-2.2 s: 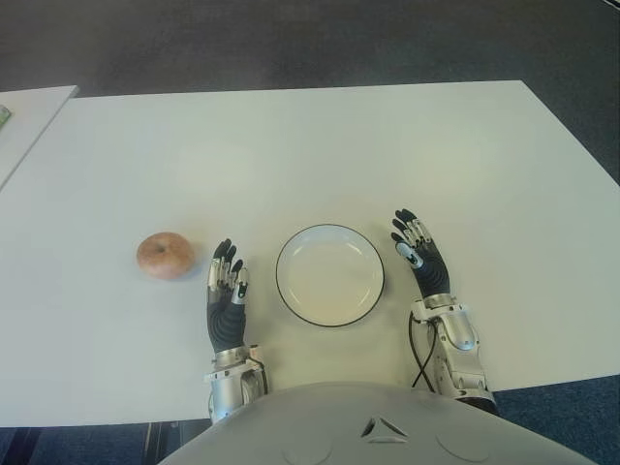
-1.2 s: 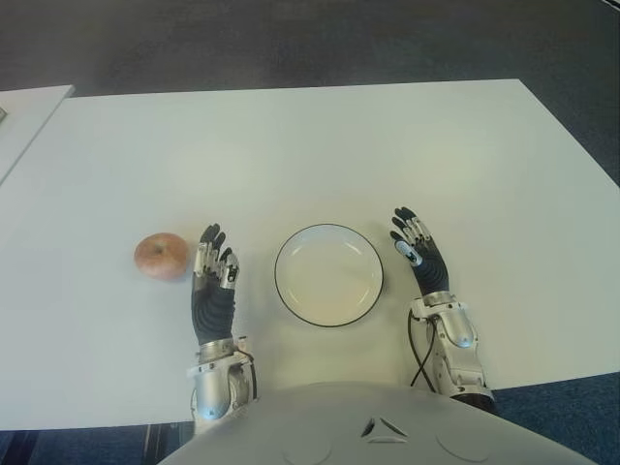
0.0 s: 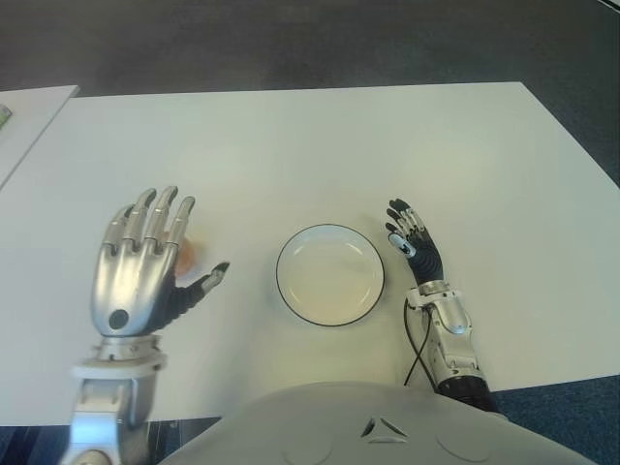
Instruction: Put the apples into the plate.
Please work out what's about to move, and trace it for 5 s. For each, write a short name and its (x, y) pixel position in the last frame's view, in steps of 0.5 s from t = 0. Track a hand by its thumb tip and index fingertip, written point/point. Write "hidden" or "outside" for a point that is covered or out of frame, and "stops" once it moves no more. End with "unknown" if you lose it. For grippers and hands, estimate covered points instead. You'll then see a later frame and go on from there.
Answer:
left robot hand: (229, 263)/(192, 198) (208, 276)/(175, 204) (196, 281)/(165, 213) (187, 286)/(157, 223) (191, 291)/(163, 233) (195, 289)/(169, 232) (194, 281)/(169, 225) (195, 274)/(169, 219) (197, 269)/(172, 214) (203, 267)/(179, 213) (207, 264)/(181, 216)
right robot hand: (389, 235)/(390, 201) (390, 232)/(389, 198) (393, 230)/(390, 197) (397, 228)/(391, 196) (399, 226)/(393, 194) (399, 225)/(394, 193) (399, 226)/(394, 192) (399, 227)/(393, 192) (401, 227)/(393, 191) stops

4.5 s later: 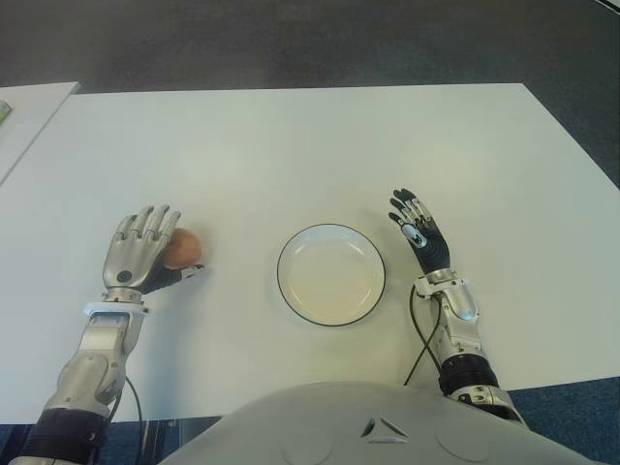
red apple: (174, 250) (175, 249) (175, 247) (173, 243) (171, 239) (170, 240) (171, 240) (171, 240) (174, 241) (174, 239) (177, 222)
left robot hand: (203, 266)/(179, 213) (207, 264)/(181, 217) (212, 261)/(184, 216) (211, 256)/(182, 214) (208, 253)/(180, 212) (208, 252)/(178, 214) (209, 252)/(179, 215) (210, 253)/(179, 216) (211, 253)/(181, 216) (212, 252)/(182, 215) (216, 239)/(185, 195)
right robot hand: (403, 226)/(394, 191) (404, 226)/(396, 190) (406, 225)/(399, 191) (407, 225)/(401, 191) (407, 225)/(404, 191) (409, 224)/(406, 189) (411, 222)/(407, 189) (413, 221)/(409, 188) stops

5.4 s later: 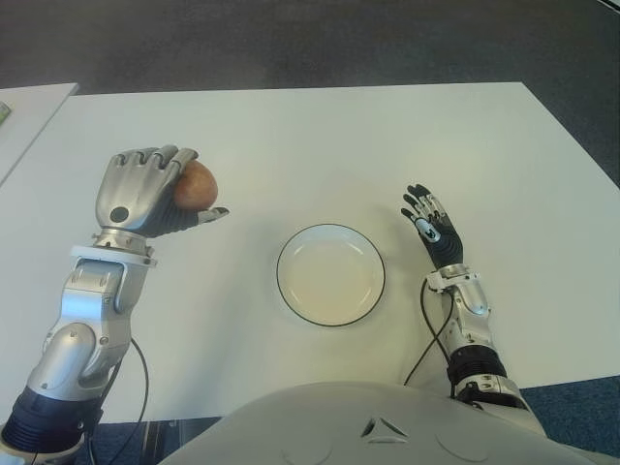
red apple: (186, 187) (206, 186) (239, 192) (278, 203) (292, 218) (306, 233) (318, 246) (322, 250) (326, 255) stops
left robot hand: (229, 211)/(198, 154) (247, 213)/(217, 153) (275, 220)/(253, 160) (308, 232)/(296, 173) (320, 246)/(310, 190) (332, 259)/(324, 206) (343, 272)/(337, 221) (347, 277)/(341, 225) (351, 282)/(345, 229) (357, 281)/(346, 229) (362, 275)/(348, 221)
right robot hand: (417, 220)/(408, 187) (417, 220)/(408, 187) (415, 222)/(408, 188) (411, 223)/(405, 190) (407, 227)/(402, 193) (402, 230)/(399, 195) (398, 233)/(396, 198) (398, 232)/(394, 197) (397, 231)/(393, 196) (395, 229)/(390, 194) (392, 229)/(389, 194)

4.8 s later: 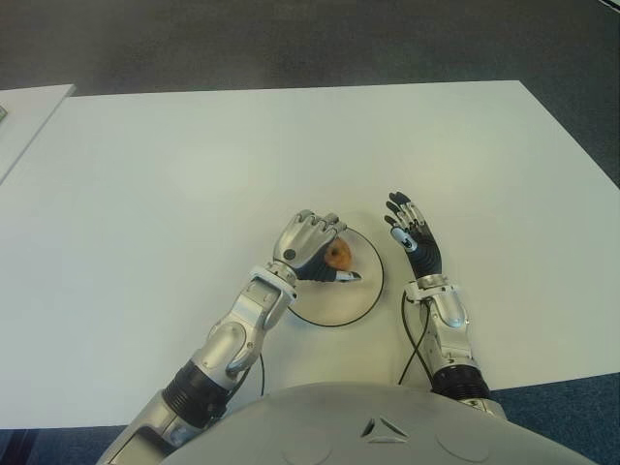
left robot hand: (361, 277)/(346, 226) (363, 272)/(351, 212) (346, 264)/(334, 206) (299, 252)/(281, 212) (253, 240)/(229, 219) (241, 255)/(220, 236) (240, 257)/(221, 239) (228, 258)/(216, 242) (236, 264)/(227, 246) (248, 277)/(229, 251) (253, 287)/(227, 255)
right robot hand: (392, 230)/(389, 194) (390, 228)/(389, 193) (388, 227)/(388, 193) (388, 227)/(388, 192) (387, 226)/(387, 192) (389, 226)/(388, 193) (389, 226)/(387, 193) (388, 229)/(387, 195) (393, 248)/(392, 210) (407, 256)/(405, 220) (418, 266)/(415, 230)

